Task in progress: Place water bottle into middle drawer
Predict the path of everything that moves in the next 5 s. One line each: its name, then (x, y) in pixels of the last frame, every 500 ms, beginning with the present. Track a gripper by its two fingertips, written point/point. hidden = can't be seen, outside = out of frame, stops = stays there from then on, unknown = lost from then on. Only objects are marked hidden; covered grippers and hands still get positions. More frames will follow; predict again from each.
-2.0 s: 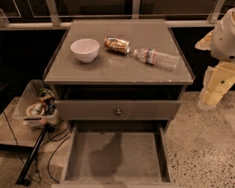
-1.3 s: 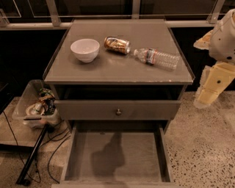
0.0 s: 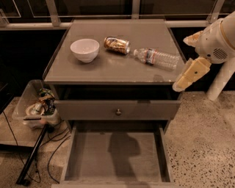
robot gripper with yellow fingers: (177, 88)/(184, 40) (174, 88)/(182, 40) (166, 84)/(175, 37) (158, 79)/(168, 35) (156, 74)/(166, 32) (162, 67)/(172, 28) (162, 65)/(172, 27) (158, 67)/(168, 31) (155, 70)/(164, 36) (154, 73)/(163, 41) (153, 70)/(160, 46)

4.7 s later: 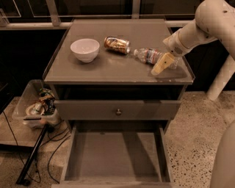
clear plastic water bottle: (157, 58) (157, 58) (156, 58) (155, 57) (153, 54) (156, 52) (166, 51) (177, 50) (179, 61) (172, 77) (161, 91)
robot gripper with yellow fingers: (154, 73)/(163, 41) (153, 68)/(158, 49) (153, 65)/(156, 51) (153, 63)/(155, 50) (151, 61)/(154, 47) (153, 60)/(157, 44) (162, 59)/(166, 42) (171, 59)/(176, 41) (171, 69)/(178, 51) (166, 85)/(174, 67) (156, 100)/(164, 83)

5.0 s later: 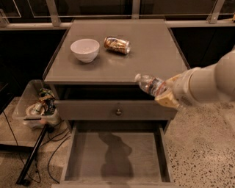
clear plastic water bottle: (161, 91) (158, 103) (154, 115) (150, 125) (143, 132) (137, 138) (135, 143) (136, 146) (136, 146) (128, 144) (124, 144)
robot gripper with yellow fingers: (156, 100)/(164, 83) (153, 111)/(160, 95) (149, 122)/(156, 108) (144, 132)/(152, 119) (138, 139)/(146, 126) (132, 145)/(139, 133) (131, 150)/(138, 138) (132, 152)/(139, 141) (132, 152)/(139, 141) (125, 151)/(131, 139) (121, 150)/(127, 138)

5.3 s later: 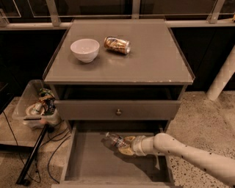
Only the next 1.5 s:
clear plastic water bottle: (123, 144) (124, 147) (124, 148) (124, 149)
robot gripper with yellow fingers: (119, 150)/(125, 138) (121, 153)/(127, 141) (122, 155)/(127, 142) (121, 156)/(126, 143)

